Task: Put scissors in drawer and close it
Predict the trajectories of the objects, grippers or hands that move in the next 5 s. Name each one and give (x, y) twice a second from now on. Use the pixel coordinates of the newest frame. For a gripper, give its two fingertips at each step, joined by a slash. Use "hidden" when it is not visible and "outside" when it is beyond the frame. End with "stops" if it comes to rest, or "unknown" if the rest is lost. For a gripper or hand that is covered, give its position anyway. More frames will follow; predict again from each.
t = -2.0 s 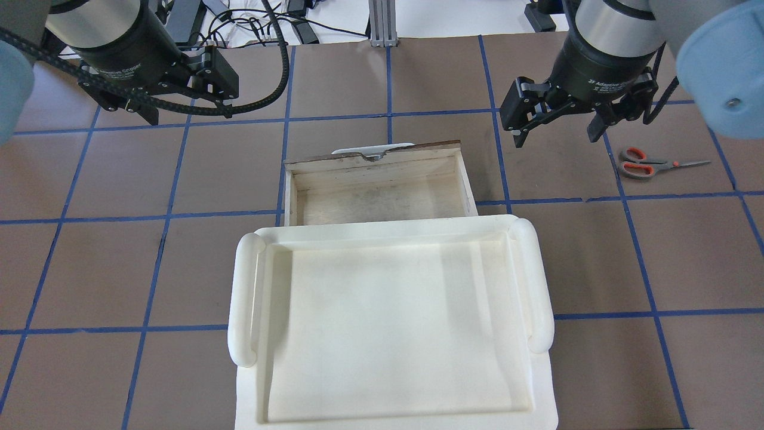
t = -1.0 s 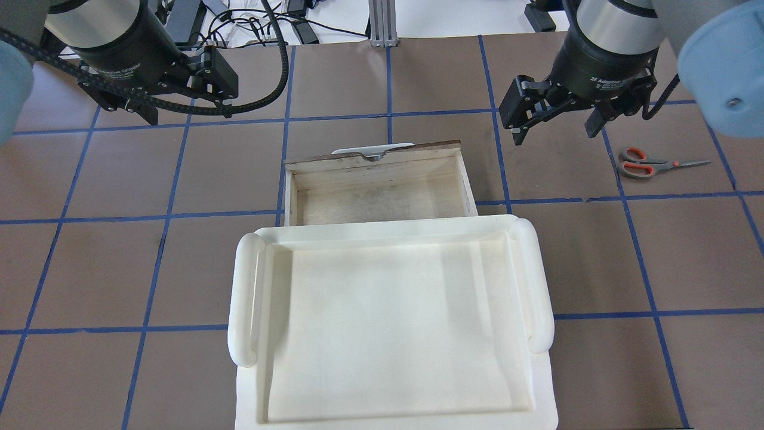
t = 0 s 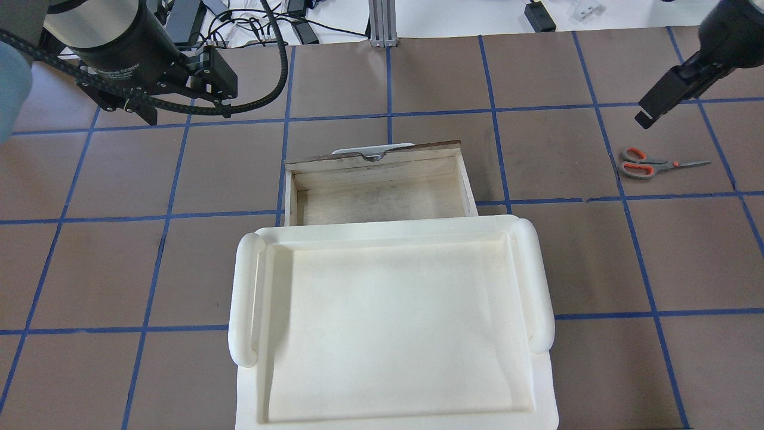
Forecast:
grey and orange scissors: (658, 164) (658, 164) (658, 164) (658, 164) (658, 164) (658, 164) (658, 164) (659, 163) (662, 162) (663, 146) (635, 129)
right gripper: (642, 125)/(692, 98) (670, 137)/(696, 104) (698, 148)/(699, 110) (703, 158)/(691, 119) (687, 166)/(670, 128) (673, 172)/(657, 137) (669, 176)/(655, 144) (668, 173)/(657, 150) (670, 166)/(665, 154) (669, 152)/(664, 142) (642, 135)/(638, 125)

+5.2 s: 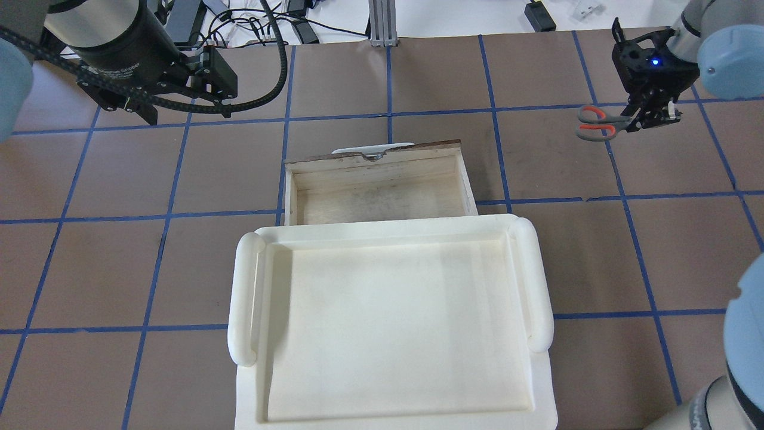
grey and orange scissors: (621, 122) (523, 138) (429, 156) (389, 181) (371, 194) (368, 204) stops
left gripper: (154, 124)/(228, 117) (154, 125)/(228, 118) (154, 125)/(228, 118) (154, 125)/(228, 118) (154, 125)/(228, 118) (154, 125)/(228, 118) (153, 125)/(227, 118) (154, 125)/(228, 118) (159, 129)/(232, 122) (165, 133)/(236, 125) (207, 153)/(272, 144)
right gripper: (628, 129)/(624, 118) (534, 146)/(532, 135) (444, 164)/(443, 153) (403, 193)/(402, 179) (382, 205)/(381, 190) (378, 210)/(374, 179) (415, 164)/(427, 128) (442, 135)/(492, 107) (477, 126)/(536, 107) (514, 119)/(578, 109) (524, 119)/(590, 111)

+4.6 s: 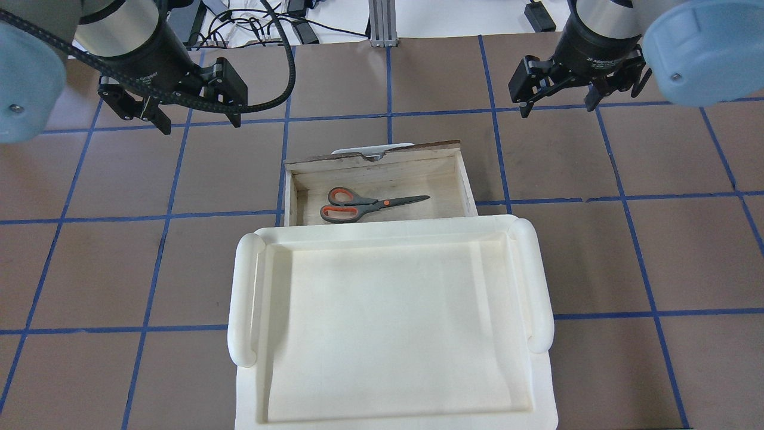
wooden drawer with white handle: (378, 190) (378, 190) (378, 190) (378, 190) (378, 190) (378, 190) (378, 190) (378, 190) (378, 189) (380, 195) (380, 210)
left gripper: (167, 134)/(238, 127) (223, 161)/(286, 151) (279, 142)/(335, 131) (333, 122)/(383, 109) (348, 135)/(396, 123) (351, 140)/(398, 131) (351, 156)/(398, 147) (353, 160)/(401, 153) (356, 160)/(406, 155) (359, 166)/(411, 161) (357, 175)/(409, 169)

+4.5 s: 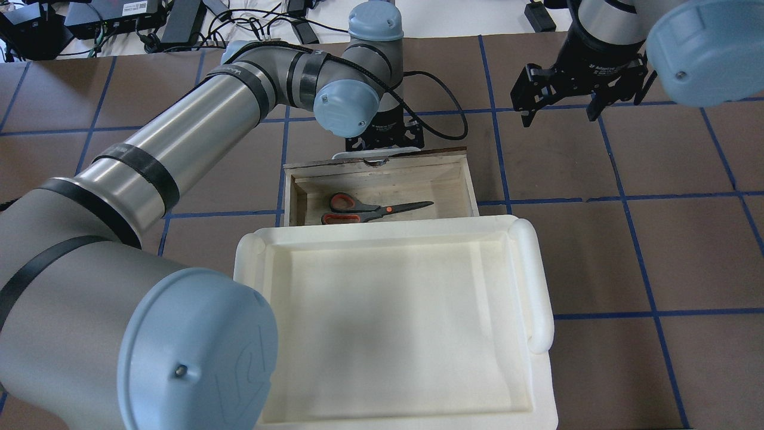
wooden drawer with white handle: (380, 195) (380, 211) (381, 227) hidden hidden hidden hidden hidden hidden hidden hidden
left gripper: (359, 166)/(411, 161) (357, 175)/(409, 170) (355, 184)/(408, 178) (351, 198)/(405, 192) (345, 217)/(401, 212) (342, 223)/(399, 218) (342, 220)/(398, 216) (331, 190)/(390, 182) (316, 162)/(383, 153) (294, 140)/(365, 132) (246, 138)/(319, 130)

